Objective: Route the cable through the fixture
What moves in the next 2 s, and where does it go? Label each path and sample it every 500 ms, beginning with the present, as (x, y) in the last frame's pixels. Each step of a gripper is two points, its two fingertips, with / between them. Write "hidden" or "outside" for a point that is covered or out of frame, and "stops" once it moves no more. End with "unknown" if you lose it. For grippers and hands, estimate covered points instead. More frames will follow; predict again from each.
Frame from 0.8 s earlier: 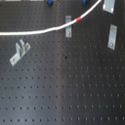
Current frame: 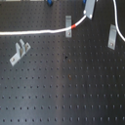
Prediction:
white cable with red band: (66, 29) (66, 27) (64, 26) (63, 27) (63, 27)
robot gripper: (87, 18)/(88, 16) (81, 19)/(83, 16) (72, 21)/(73, 19) (67, 21)/(69, 19) (65, 21)/(66, 19)

